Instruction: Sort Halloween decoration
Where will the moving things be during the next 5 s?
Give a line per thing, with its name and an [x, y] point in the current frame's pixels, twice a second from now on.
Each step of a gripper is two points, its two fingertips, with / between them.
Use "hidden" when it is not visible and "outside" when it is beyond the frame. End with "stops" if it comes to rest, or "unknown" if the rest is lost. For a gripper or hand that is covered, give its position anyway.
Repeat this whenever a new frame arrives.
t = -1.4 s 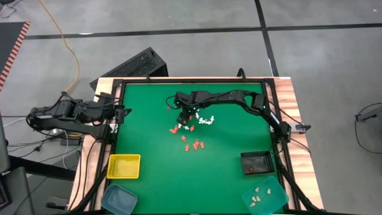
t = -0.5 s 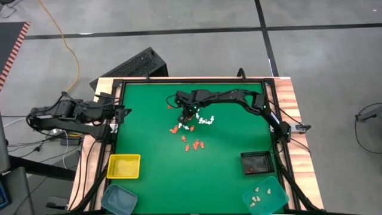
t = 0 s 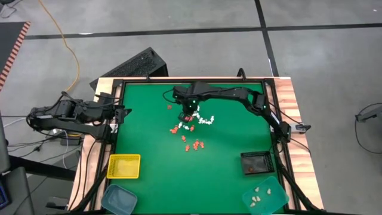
robot's right gripper: [188, 113]/[189, 112] [203, 125]/[204, 123] [248, 145]/[250, 143] [262, 164]/[264, 163] [256, 163]/[258, 163] [253, 162]/[257, 161] [249, 164]/[256, 162] [225, 139]/[230, 137] [192, 117]/[195, 114] [169, 104]/[171, 99] [166, 93]/[168, 88]

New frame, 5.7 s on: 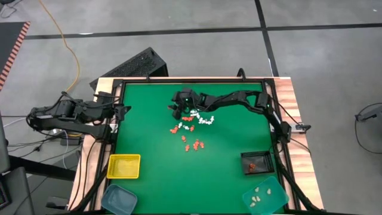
robot's right gripper: [169, 105]/[172, 100] [169, 108]/[173, 100] [167, 107]/[171, 99] [166, 107]/[170, 99] [167, 109]/[171, 102] [168, 108]/[171, 102] [169, 107]/[170, 104] [169, 105]/[170, 102] [181, 107]/[182, 104] [215, 132]/[216, 130] [249, 159]/[251, 157]

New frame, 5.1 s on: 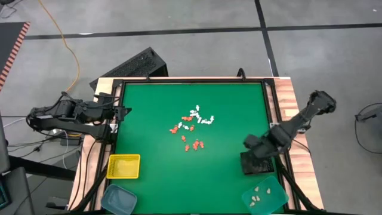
orange ghost decoration: [202, 145] [202, 145] [202, 145] [202, 145] [202, 145] [202, 145] hidden hidden hidden hidden [168, 141]
robot's left gripper: [126, 107]/[132, 109] [129, 110]/[135, 113] [129, 111]/[135, 114] [128, 110]/[134, 113] [125, 108]/[130, 111] [123, 109]/[129, 112] [123, 113]/[128, 117] [121, 113]/[125, 118] stops
robot's right gripper: [255, 163]/[257, 160] [259, 166]/[263, 163] [252, 163]/[259, 158] [217, 141]/[221, 137] [204, 146]/[208, 143] [198, 139]/[202, 135] [201, 142]/[205, 139] [202, 147]/[207, 144] [200, 147]/[204, 144] [201, 145]/[201, 145] [178, 143]/[178, 143]

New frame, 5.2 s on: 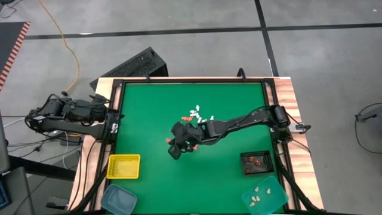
orange ghost decoration: [168, 141] [150, 147] [133, 153] [130, 165] [131, 167] [131, 163] [132, 159] [132, 159] [131, 158] [133, 160] [134, 162]
robot's left gripper: [120, 112]/[125, 116] [120, 112]/[125, 117] [121, 113]/[125, 118] [121, 113]/[125, 118] [121, 114]/[125, 119] [123, 119]/[125, 125] [123, 118]/[125, 124] stops
robot's right gripper: [170, 143]/[170, 143] [152, 149]/[152, 149] [134, 154]/[134, 154] [129, 159]/[129, 159] [132, 168]/[132, 168] [133, 162]/[133, 162] [133, 158]/[133, 158] [131, 158]/[131, 158] [132, 159]/[132, 158] [132, 161]/[133, 156] [135, 159]/[135, 158]

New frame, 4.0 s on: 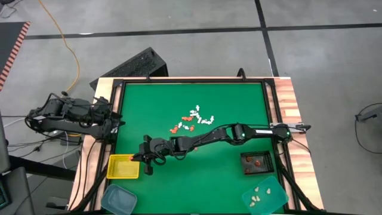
orange ghost decoration: [131, 158] [133, 160] [134, 162] [135, 163] [135, 163] [135, 163] hidden hidden hidden [141, 153] [141, 153]
yellow basket: [124, 166] [124, 166] [124, 166] [124, 166] [124, 166] [124, 166] [126, 165] [128, 164] [131, 161] [133, 159] [133, 159]
robot's left gripper: [123, 117]/[125, 123] [123, 117]/[125, 123] [123, 115]/[125, 121] [123, 125]/[124, 127] [125, 143]/[125, 143] [125, 161]/[125, 161] [135, 165]/[135, 165] [139, 160]/[139, 160] [142, 146]/[142, 146] [122, 172]/[122, 172] [116, 202]/[116, 202]
robot's right gripper: [132, 159]/[132, 158] [132, 161]/[133, 156] [135, 159]/[135, 158] [142, 151]/[142, 151] [173, 118]/[173, 118] [186, 115]/[186, 115] [186, 116]/[186, 116] [187, 120]/[187, 120] [187, 120]/[187, 120] [188, 120]/[188, 120] [187, 113]/[187, 113]

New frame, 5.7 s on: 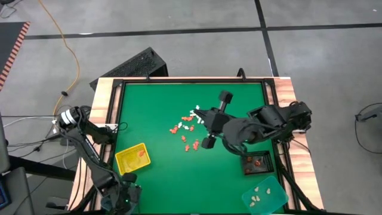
blue-gray basket: [119, 200] [124, 199] [133, 198] [135, 197] [135, 197] [136, 197] [138, 196] [142, 194] stops
robot's left gripper: [129, 202]/[129, 202] [139, 199]/[139, 199] [148, 196]/[148, 196] [145, 192]/[145, 192] [114, 194]/[114, 194] [111, 209]/[111, 209] [120, 202]/[120, 202] [123, 200]/[123, 200] [132, 163]/[132, 163] [126, 125]/[125, 130] [124, 112]/[123, 120]
robot's right gripper: [195, 109]/[195, 109] [197, 112]/[197, 112] [198, 110]/[198, 110] [198, 108]/[198, 108] [197, 107]/[197, 107] [197, 107]/[197, 107] [197, 107]/[197, 107] [197, 106]/[197, 106] [194, 117]/[194, 117] [191, 121]/[195, 116] [190, 127]/[196, 123]

